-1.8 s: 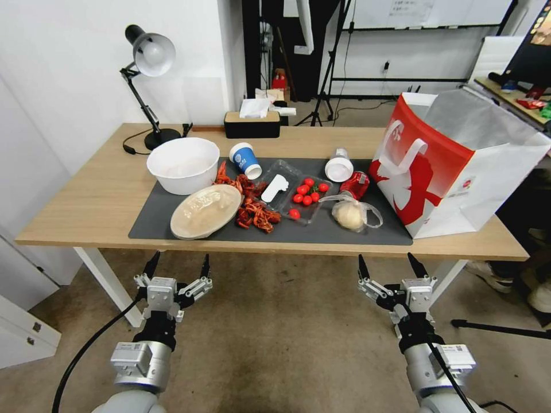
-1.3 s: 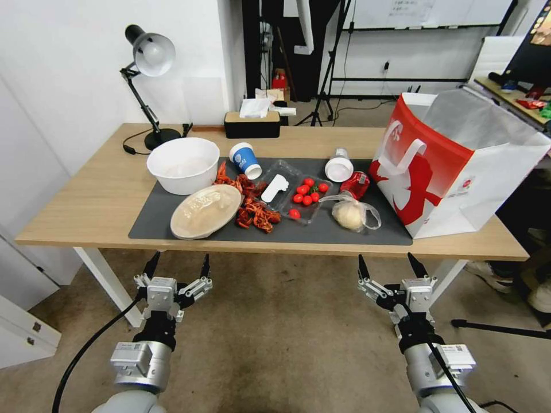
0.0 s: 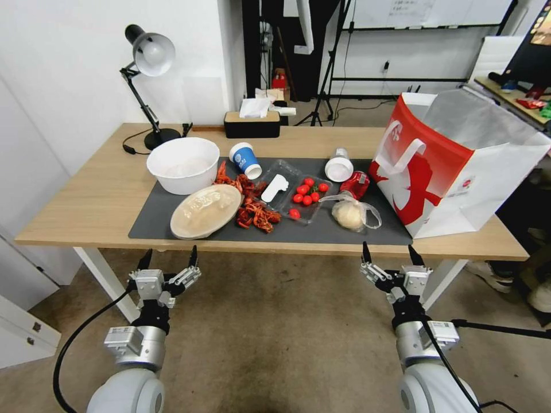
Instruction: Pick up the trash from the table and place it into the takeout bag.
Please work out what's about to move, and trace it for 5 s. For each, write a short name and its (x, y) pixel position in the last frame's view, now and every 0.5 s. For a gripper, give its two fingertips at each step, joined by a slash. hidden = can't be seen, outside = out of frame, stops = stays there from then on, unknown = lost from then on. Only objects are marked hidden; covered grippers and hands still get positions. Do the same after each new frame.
bun in clear plastic bag: (350, 214) (350, 214) (350, 214) (350, 213) (350, 204) (400, 139) (467, 74) (450, 113) hidden hidden hidden
robot's left gripper: (153, 249)/(195, 246) (176, 245)/(216, 247) (164, 248)/(205, 249) (160, 251)/(201, 252) (159, 252)/(201, 253) (159, 253)/(201, 254) (159, 255)/(201, 256) (156, 257)/(199, 258) (151, 255)/(195, 256) stops
robot's right gripper: (409, 245)/(366, 242) (405, 218)/(362, 219) (377, 204)/(341, 205) (370, 211)/(337, 209) (360, 211)/(345, 210) (376, 162)/(374, 163) (501, 79)/(498, 78) (506, 93)/(474, 92) (510, 105)/(460, 100) (448, 154)/(405, 152) (438, 184)/(393, 186)

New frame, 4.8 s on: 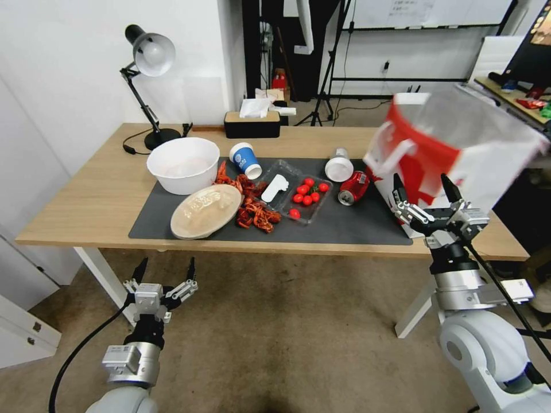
robot's left gripper: (149, 258)/(193, 258) (149, 260)/(193, 261) (151, 264)/(194, 265) (153, 266)/(195, 267) (154, 266)/(196, 268) (159, 264)/(201, 266) (140, 254)/(183, 255) (149, 263)/(192, 264) (144, 263)/(187, 265) (149, 267)/(191, 268) (150, 269)/(192, 270)
robot's right gripper: (443, 174)/(398, 174) (429, 226)/(385, 225) (411, 262)/(371, 260) (410, 259)/(371, 257) (398, 245)/(360, 244) (369, 202)/(332, 201) (365, 194)/(329, 191) (365, 202)/(330, 195) (367, 199)/(333, 192) (367, 190)/(334, 182) (366, 192)/(334, 185)

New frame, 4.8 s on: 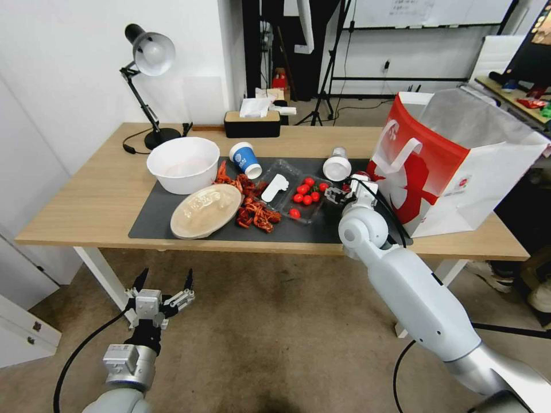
crushed red soda can: (356, 188) (356, 188) (356, 188) (357, 186) (360, 185) (368, 158) (392, 125) (467, 89) hidden hidden hidden
robot's left gripper: (150, 268)/(191, 270) (150, 271)/(191, 272) (150, 273)/(192, 274) (151, 272)/(193, 273) (152, 273)/(194, 274) (151, 274)/(193, 275) (148, 278)/(191, 278) (151, 279)/(194, 279) (150, 280)/(192, 281) (145, 277)/(189, 277) (149, 275)/(192, 277)
robot's right gripper: (365, 192)/(333, 185) (367, 192)/(335, 184) (368, 196)/(336, 187) (366, 198)/(343, 191) (364, 197)/(348, 192) (379, 178)/(359, 176) (391, 134)/(368, 136) (473, 106)/(448, 102) (482, 110)/(436, 101) (422, 127)/(380, 125) (404, 222)/(363, 226)

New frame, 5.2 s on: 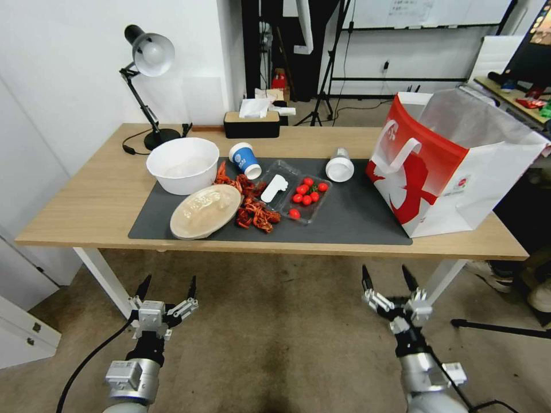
robot's right gripper: (403, 266)/(366, 266) (400, 267)/(363, 266) (392, 259)/(356, 259) (375, 233)/(338, 233) (353, 185)/(315, 184) (346, 166)/(311, 163) (348, 161)/(315, 156) (348, 156)/(316, 151) (347, 154)/(315, 148) (353, 158)/(323, 152) (359, 164)/(329, 157)

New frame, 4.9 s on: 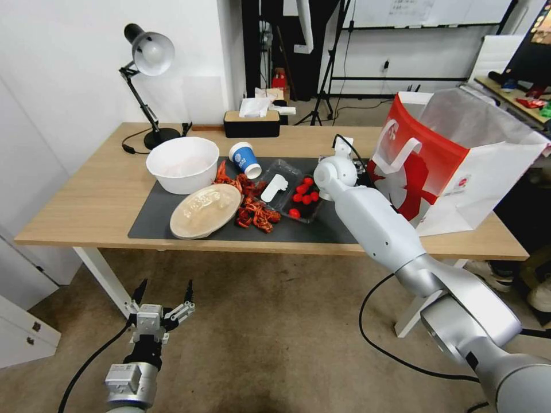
robot's right gripper: (359, 163)/(329, 156) (359, 166)/(329, 159) (358, 171)/(329, 163) (357, 167)/(334, 161) (349, 143)/(323, 140) (346, 153)/(316, 153) (434, 92)/(396, 92) (485, 104)/(443, 97) (491, 106)/(439, 97) (442, 113)/(395, 108) (412, 216)/(373, 216)

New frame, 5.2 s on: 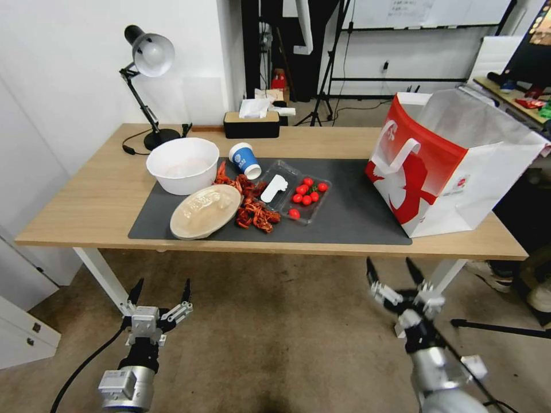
beige oval paper bowl: (206, 212) (206, 212) (206, 212) (206, 212) (206, 212) (206, 212) (207, 206) (212, 180) (227, 148) (296, 99) (383, 81)
robot's left gripper: (145, 278)/(189, 279) (146, 279)/(189, 280) (128, 258)/(173, 257) (153, 227)/(177, 206) (171, 239)/(187, 212) (182, 242)/(196, 215) (184, 231)/(190, 218) (187, 228)/(188, 228) (192, 159)/(192, 158) (255, 115)/(255, 115) (357, 85)/(357, 85)
robot's right gripper: (407, 256)/(370, 257) (402, 269)/(365, 269) (401, 267)/(364, 267) (404, 262)/(366, 262) (401, 258)/(363, 257) (398, 256)/(360, 256) (397, 254)/(359, 254) (399, 254)/(361, 253) (394, 250)/(355, 250) (394, 252)/(354, 255) (399, 253)/(358, 255)

